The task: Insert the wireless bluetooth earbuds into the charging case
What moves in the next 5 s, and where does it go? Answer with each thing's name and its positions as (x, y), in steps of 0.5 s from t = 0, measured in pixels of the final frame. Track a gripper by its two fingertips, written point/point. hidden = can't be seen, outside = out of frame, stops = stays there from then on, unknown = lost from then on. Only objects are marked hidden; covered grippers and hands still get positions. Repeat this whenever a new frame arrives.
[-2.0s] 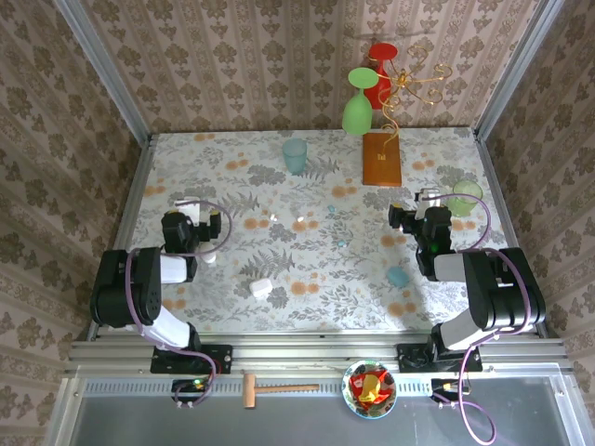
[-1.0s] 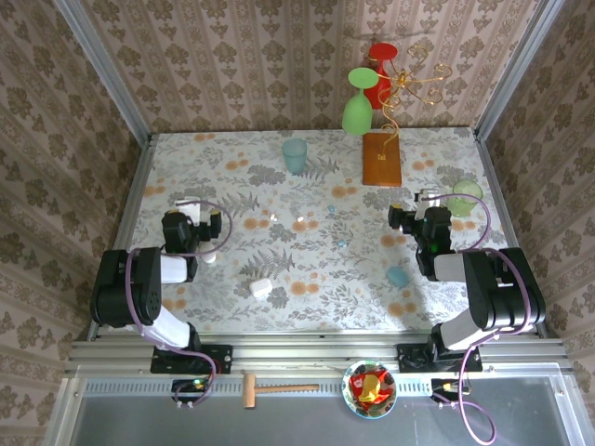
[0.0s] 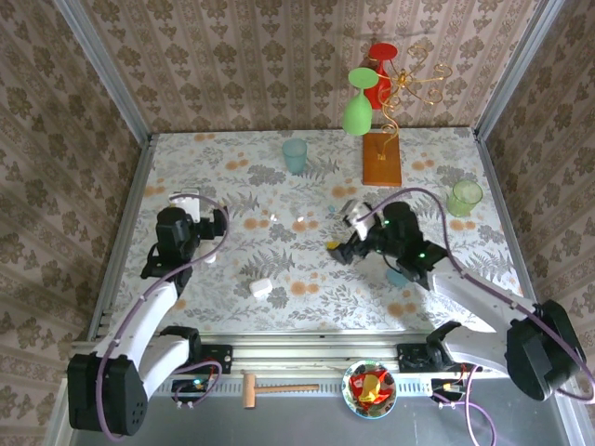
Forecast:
white charging case: (261, 287) (261, 287) (267, 280) (280, 262) (293, 244) (301, 234) (301, 235) (300, 236) (298, 235) (295, 249) (295, 251)
robot's left gripper: (185, 206)/(219, 206) (194, 219)/(226, 216) (199, 229)/(230, 225) (200, 232)/(230, 227) (227, 227)/(254, 229) (282, 238)/(295, 246) (289, 235)/(294, 239) (293, 233)/(295, 235) (295, 233)/(296, 234) (293, 249)/(295, 253) (293, 252)/(294, 257)
robot's right gripper: (327, 242)/(347, 214) (278, 291)/(278, 257) (266, 298)/(262, 272) (267, 292)/(265, 280) (287, 259)/(289, 245) (299, 230)/(303, 215) (299, 238)/(302, 223) (299, 236)/(302, 222) (299, 238)/(302, 223) (306, 250)/(311, 213) (303, 249)/(307, 219)

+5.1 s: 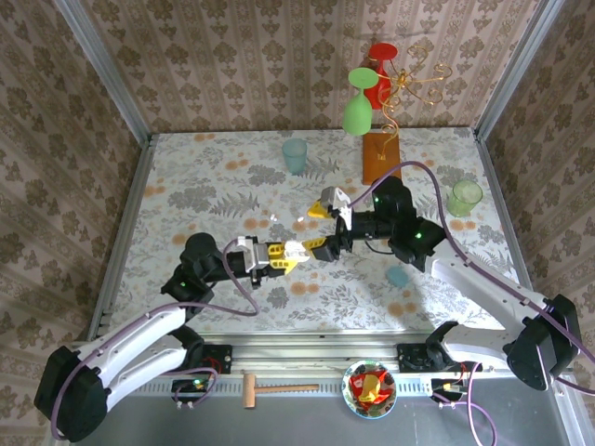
white charging case: (296, 251) (302, 230) (305, 218) (312, 224) (315, 227) (314, 227) (314, 227) (314, 227) (310, 223) (302, 221) (295, 218)
white earbud: hidden hidden (382, 226) hidden (382, 226) (382, 226) (382, 226) (382, 226) (373, 225) (351, 237) (337, 255)
robot's left gripper: (295, 254)/(295, 259) (302, 242)/(303, 246) (302, 216)/(303, 220) (312, 230)/(312, 235) (311, 229)/(312, 234) (311, 230)/(311, 234) (311, 230)/(311, 234) (311, 230)/(311, 234) (309, 227)/(309, 231) (300, 225)/(301, 229) (286, 219)/(287, 223)
robot's right gripper: (304, 243)/(309, 215) (307, 226)/(318, 197) (347, 191)/(371, 186) (379, 214)/(404, 219) (383, 222)/(393, 227) (381, 219)/(388, 224) (381, 221)/(386, 225) (379, 221)/(383, 224) (377, 221)/(380, 223) (348, 229)/(352, 229) (327, 259)/(331, 257)

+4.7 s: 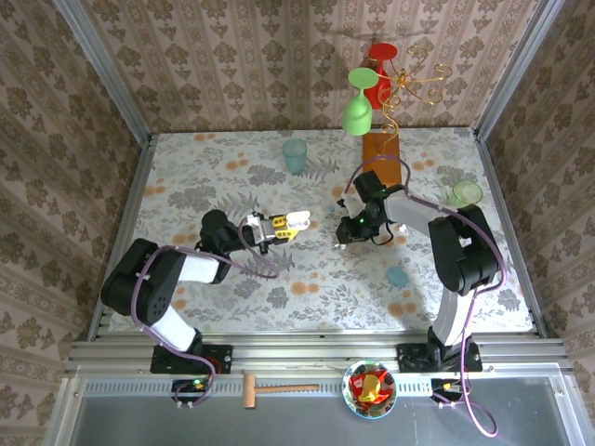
white charging case: (298, 220) (292, 216) (287, 213) (286, 213) (286, 213) (286, 213) (290, 213) (298, 216) (298, 214) stops
white earbud: (340, 246) (335, 260) (330, 272) hidden hidden hidden (336, 235) hidden hidden hidden hidden
robot's left gripper: (295, 224)/(297, 228) (285, 217)/(286, 222) (284, 216)/(286, 220) (284, 216)/(285, 220) (284, 216)/(285, 220) (284, 216)/(285, 220) (287, 217)/(288, 221) (293, 220)/(295, 223) (295, 219)/(297, 223) (296, 216)/(298, 219) (296, 210)/(298, 213)
robot's right gripper: (340, 241)/(343, 240) (327, 265)/(331, 263) (329, 260)/(341, 256) (332, 267)/(342, 268) (329, 269)/(335, 269) (330, 268)/(334, 269) (340, 231)/(343, 230) (316, 203)/(319, 200) (295, 206)/(297, 202) stops

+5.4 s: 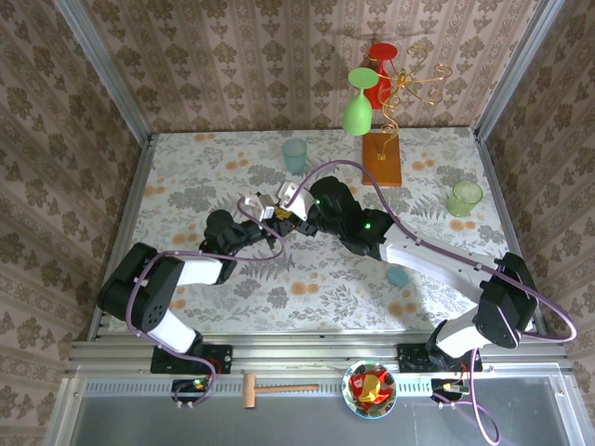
white earbud: hidden (293, 203) (294, 209) (296, 214) (297, 218) (297, 219) (297, 219) (297, 219) (298, 219) (299, 214) (300, 208)
robot's left gripper: (297, 210)/(299, 213) (296, 209)/(298, 212) (296, 213)/(297, 217) (297, 216)/(299, 220) (299, 219)/(300, 223) (300, 221)/(301, 225) (300, 221)/(301, 225) (300, 221)/(301, 225) (302, 221)/(303, 225) (302, 216)/(304, 220) (304, 210)/(306, 214)
robot's right gripper: (287, 210)/(293, 199) (299, 202)/(313, 185) (330, 187)/(351, 180) (391, 212)/(411, 215) (398, 223)/(411, 222) (396, 226)/(408, 225) (398, 229)/(409, 227) (400, 228)/(408, 227) (392, 216)/(400, 215) (346, 205)/(353, 202) (318, 203)/(325, 199)

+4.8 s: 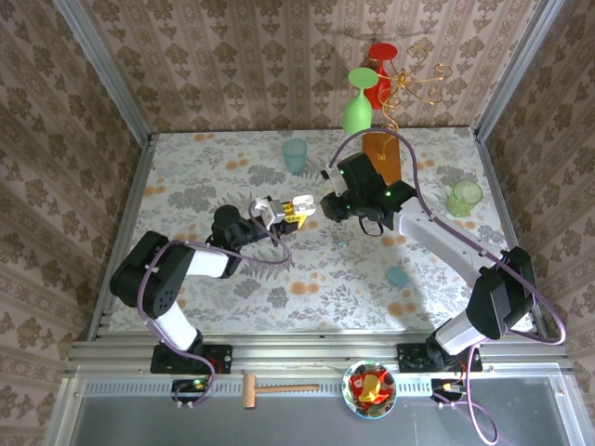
robot's right gripper: (326, 205)/(333, 201) (311, 198)/(317, 195) (308, 200)/(314, 196) (307, 198)/(313, 195) (305, 196)/(321, 189) (305, 186)/(325, 180) (306, 196)/(328, 190) (323, 195)/(340, 184) (307, 187)/(325, 182) (303, 200)/(321, 191) (315, 229)/(329, 207)

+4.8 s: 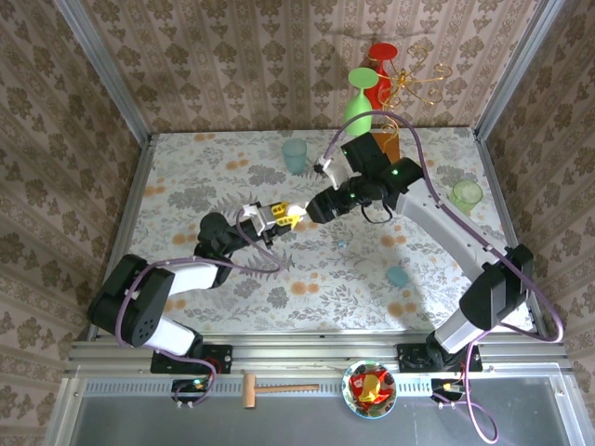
white charging case: (296, 212) (296, 216) (296, 221) (298, 219) (302, 201) (305, 188) stops
round pale pink case: hidden hidden hidden hidden hidden hidden hidden (208, 255) hidden hidden (272, 219)
robot's left gripper: (295, 209)/(297, 213) (297, 220)/(298, 224) (299, 226)/(299, 230) (287, 206)/(299, 236) (268, 208)/(290, 234) (264, 215)/(287, 241) (234, 207)/(265, 220) (185, 244)/(217, 238) (199, 256)/(216, 251) (206, 255)/(216, 253) (236, 228)/(245, 230)
robot's right gripper: (310, 212)/(327, 201) (320, 245)/(321, 214) (304, 232)/(302, 219) (305, 218)/(305, 212) (313, 190)/(317, 190) (301, 182)/(308, 184) (306, 183)/(326, 186) (296, 190)/(316, 187) (294, 191)/(314, 188) (293, 191)/(313, 188) (308, 192)/(326, 193)

